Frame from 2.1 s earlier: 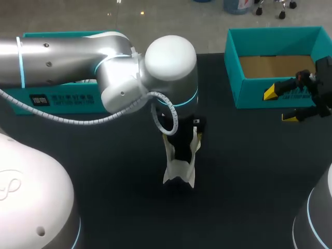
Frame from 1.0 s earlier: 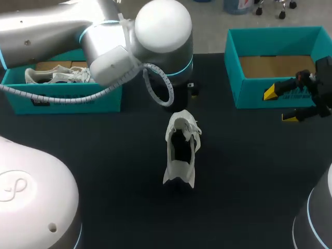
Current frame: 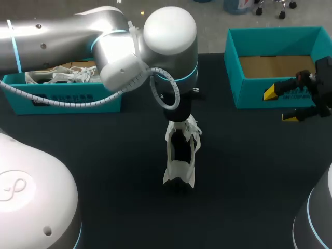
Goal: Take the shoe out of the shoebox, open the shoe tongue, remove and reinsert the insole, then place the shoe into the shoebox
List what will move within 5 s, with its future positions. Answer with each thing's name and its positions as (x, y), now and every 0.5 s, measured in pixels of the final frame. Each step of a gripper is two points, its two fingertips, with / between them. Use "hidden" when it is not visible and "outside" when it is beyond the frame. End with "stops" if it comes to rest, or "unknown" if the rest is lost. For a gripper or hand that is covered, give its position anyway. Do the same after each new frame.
robot's left gripper: (182, 110)/(181, 110) (176, 122)/(175, 122) (174, 129)/(174, 129) (181, 116)/(181, 116) (181, 128)/(180, 128) (176, 137)/(175, 137) (178, 134)/(178, 134) (178, 135)/(178, 135) (175, 143)/(174, 143) (181, 150)/(181, 150) (181, 151)/(177, 163)

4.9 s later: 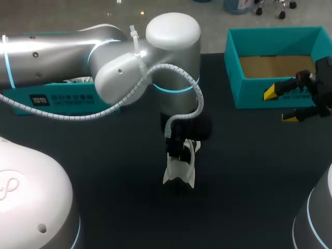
white sneaker with black markings: (182, 150) (182, 150) (182, 150) (183, 150) (185, 147) (187, 139) (186, 120) (185, 109) (182, 107) (177, 98) (158, 91)
robot's left gripper: (179, 150)/(176, 158) (183, 154)/(176, 179) (183, 162)/(178, 188) (180, 167)/(175, 189) (181, 177)/(179, 185) (181, 177)/(180, 181) (180, 155)/(179, 160) (180, 142)/(179, 147) (177, 144)/(176, 149) (168, 127)/(167, 131) (157, 123)/(156, 127)

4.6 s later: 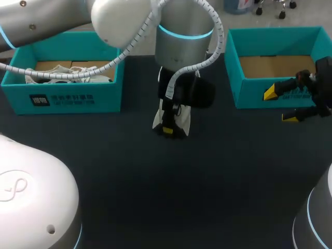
white sneaker with black markings: (176, 95) (153, 89) (122, 79) (80, 62) (43, 46) (22, 37) (17, 29) (18, 27) (19, 25) (22, 22) (25, 19)
robot's left gripper: (169, 127)/(167, 131) (151, 121)/(150, 126) (112, 109)/(111, 113) (71, 89)/(69, 93) (33, 72)/(31, 75) (17, 65)/(16, 68) (9, 52)/(7, 55) (13, 50)/(11, 52) (13, 49)/(11, 52) (9, 44)/(8, 46) (11, 37)/(8, 39)

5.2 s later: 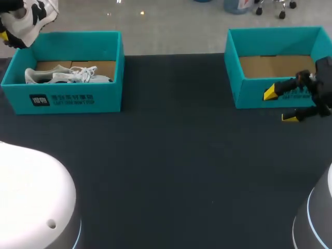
white sneaker with black markings: (26, 18) (33, 21) (39, 24) (45, 28) (48, 32) (51, 36) (59, 46) (65, 53) (71, 59) (75, 63) (75, 63)
robot's left gripper: (7, 36)/(4, 38) (1, 35)/outside (0, 35)/outside (1, 32)/outside (2, 33)/outside (8, 36)/(3, 35) (21, 45)/(16, 44) (29, 54)/(24, 53) (36, 61)/(31, 60) (41, 64)/(36, 63) (50, 57)/(30, 54)

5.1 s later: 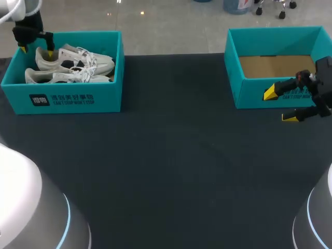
white sneaker with black markings: (70, 82) (70, 82) (70, 82) (70, 82) (70, 82) (70, 82) (69, 83) (69, 83) (68, 83) (65, 76) (56, 57)
robot's left gripper: (49, 55)/(27, 52) (43, 45)/(18, 44) (40, 45)/(15, 44) (35, 59)/(11, 57) (32, 71)/(20, 70) (31, 74)/(20, 73) (32, 79)/(21, 79) (35, 84)/(23, 83) (33, 88)/(28, 88) (28, 82)/(24, 82) (15, 57)/(10, 57)

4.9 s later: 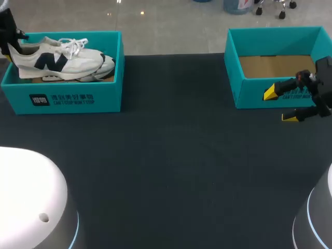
white sneaker with black markings: (57, 60) (51, 45) (49, 39) (53, 40) (61, 43) (77, 52) (99, 65) (128, 82) (153, 94) (167, 104) (169, 119)
robot's left gripper: (17, 61)/(12, 60) (7, 44)/(2, 44) (4, 39)/outside (4, 39)/outside (15, 45)/(10, 44) (27, 54)/(22, 54) (49, 68)/(43, 68) (79, 87)/(73, 87) (102, 101)/(97, 101) (116, 104)/(110, 104) (121, 116)/(116, 116)

